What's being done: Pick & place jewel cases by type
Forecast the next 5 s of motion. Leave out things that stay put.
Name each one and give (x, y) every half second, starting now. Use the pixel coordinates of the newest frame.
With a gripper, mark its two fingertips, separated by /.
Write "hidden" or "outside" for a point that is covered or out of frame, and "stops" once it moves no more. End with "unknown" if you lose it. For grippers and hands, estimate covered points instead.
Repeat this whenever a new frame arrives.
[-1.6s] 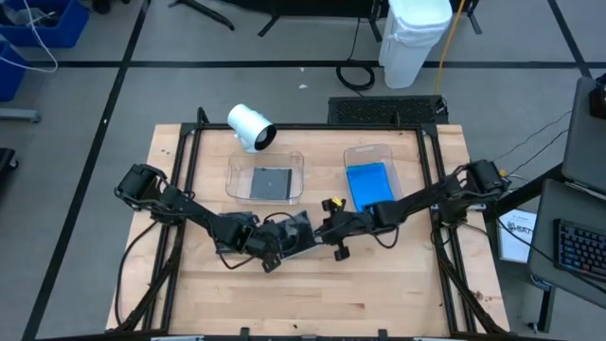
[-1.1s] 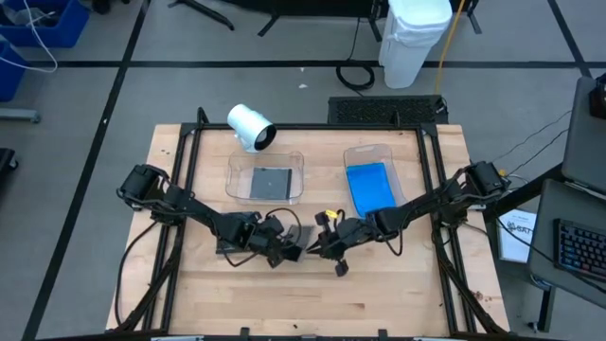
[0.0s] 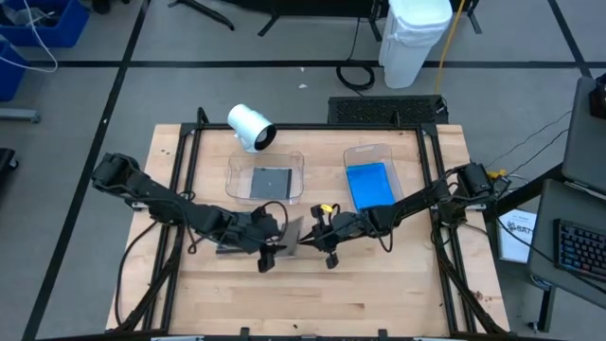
glossy gray jewel case with black spine: (237, 234) (237, 234) (237, 234) (237, 234) (236, 234) (239, 235) (244, 237) (249, 240) stops
robot's left gripper: (285, 235)/(288, 246) (286, 234)/(289, 246) (277, 241)/(279, 253) (258, 231)/(263, 241) (258, 232)/(262, 242) (260, 230)/(265, 240) (271, 239)/(275, 249) (273, 236)/(275, 247) (273, 229)/(275, 240) (260, 224)/(256, 236) (273, 218)/(265, 226)
robot's right gripper: (298, 241)/(298, 240) (295, 239)/(295, 238) (302, 249)/(301, 248) (311, 260)/(311, 259) (301, 247)/(301, 246) (283, 247)/(283, 246) (280, 240)/(280, 239) stops

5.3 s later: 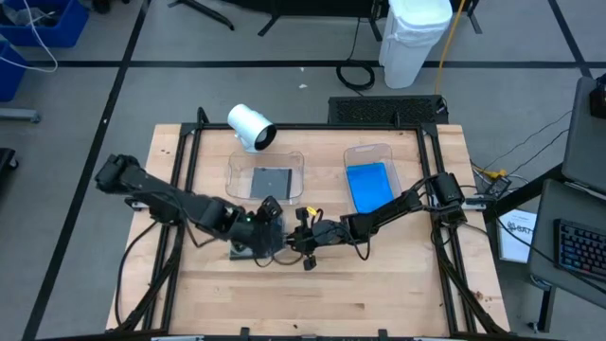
robot's left gripper: (279, 216)/(271, 224) (282, 212)/(271, 218) (288, 214)/(277, 219) (290, 219)/(278, 224) (292, 221)/(280, 225) (287, 215)/(276, 221) (283, 215)/(273, 221) (282, 218)/(271, 225) (280, 213)/(269, 220) (270, 217)/(258, 222) (273, 220)/(262, 225)

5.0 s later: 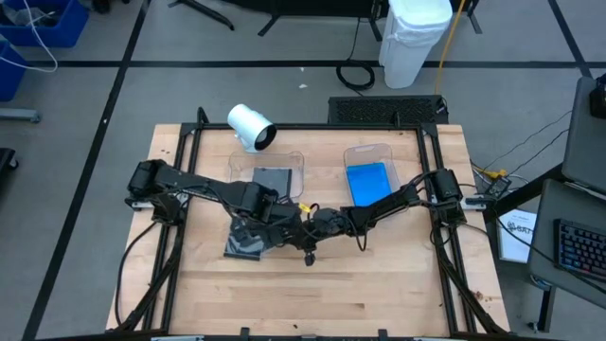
robot's left gripper: (273, 220)/(262, 225) (276, 227)/(275, 228) (282, 195)/(282, 196) (274, 201)/(274, 203) (274, 200)/(273, 202) (273, 205)/(273, 207) (261, 232)/(260, 234) (248, 226)/(247, 228) (230, 234)/(230, 236) (229, 237)/(229, 239) (222, 242)/(222, 244)
robot's right gripper: (275, 239)/(275, 238) (275, 238)/(275, 237) (275, 236)/(274, 235) (274, 233)/(274, 232) (274, 229)/(274, 228) (271, 235)/(267, 224) (271, 236)/(267, 223) (271, 237)/(267, 224) (280, 239)/(275, 227) (276, 242)/(271, 232) (283, 248)/(280, 239)

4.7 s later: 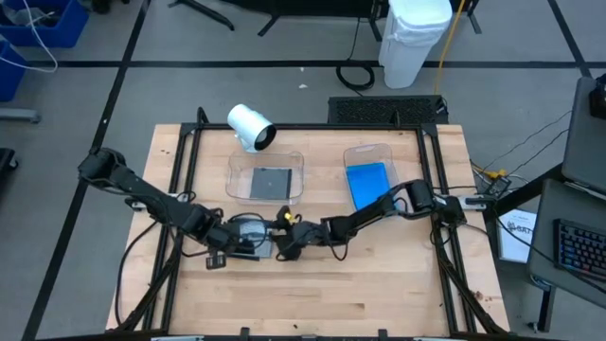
black jewel case with clear lid: (252, 238) (252, 238) (252, 238) (252, 237) (251, 235) (250, 233) (249, 230) (253, 228) (256, 229) (261, 232) (266, 233)
glossy gray jewel case with black spine: (244, 240) (244, 240) (244, 240) (245, 239) (248, 238) (246, 242) (259, 245) (259, 245) (266, 249) (281, 261) (293, 272)
robot's left gripper: (224, 243)/(224, 245) (225, 238)/(225, 239) (217, 239)/(217, 241) (216, 239)/(218, 245) (225, 237)/(228, 250) (229, 234)/(231, 248) (233, 235)/(234, 249) (246, 237)/(245, 252) (256, 232)/(256, 248) (263, 237)/(262, 252) (264, 241)/(265, 255)
robot's right gripper: (277, 234)/(273, 225) (284, 247)/(284, 246) (278, 244)/(278, 244) (276, 239)/(276, 239) (273, 237)/(273, 237) (263, 242)/(263, 242) (264, 237)/(264, 237) (262, 236)/(262, 236) stops

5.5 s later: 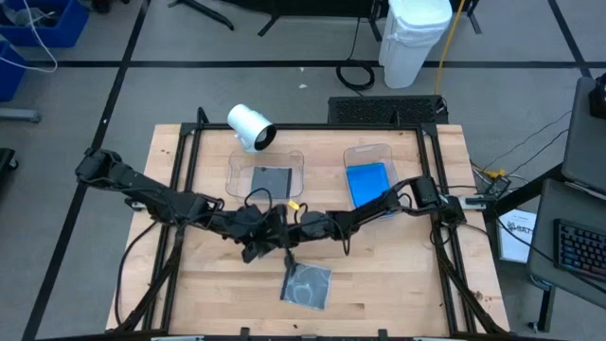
black jewel case with clear lid: (272, 235) (272, 237) (278, 238) (276, 215) (268, 187) (266, 183) (264, 181) (264, 183) (264, 185) stops
robot's left gripper: (268, 234)/(272, 245) (268, 240)/(268, 243) (270, 243)/(270, 243) (276, 226)/(276, 227) (254, 168)/(255, 169) (255, 176)/(255, 176) (260, 183)/(261, 184) (261, 186)/(262, 187) (259, 185)/(263, 191) (258, 183)/(264, 195) (264, 172)/(270, 187)
robot's right gripper: (259, 238)/(259, 238) (263, 242)/(263, 242) (301, 244)/(301, 244) (324, 225)/(324, 225) (332, 206)/(332, 206) (338, 199)/(338, 199) stops

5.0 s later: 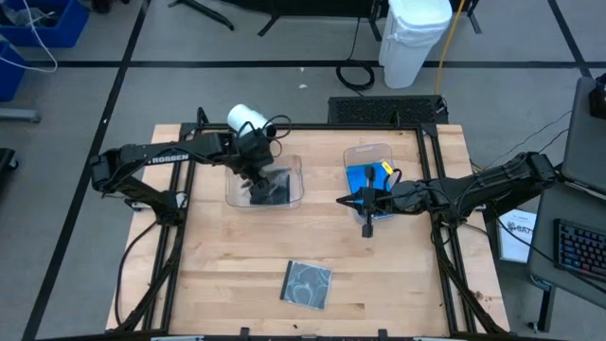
robot's left gripper: (263, 172)/(269, 186) (263, 173)/(269, 188) (257, 156)/(264, 173) (248, 144)/(257, 161) (255, 159)/(261, 178) (247, 174)/(249, 195) (246, 177)/(248, 197) (245, 177)/(248, 197) (245, 178)/(247, 198) (245, 180)/(247, 200) (264, 215)/(262, 233)
robot's right gripper: (337, 199)/(337, 199) (337, 200)/(337, 200) (337, 199)/(337, 199) (336, 200)/(336, 200) (317, 225)/(317, 225) (276, 224)/(276, 224) (263, 188)/(263, 188) (272, 156)/(272, 156) (270, 199)/(270, 199) (292, 242)/(292, 242) (329, 303)/(329, 303)

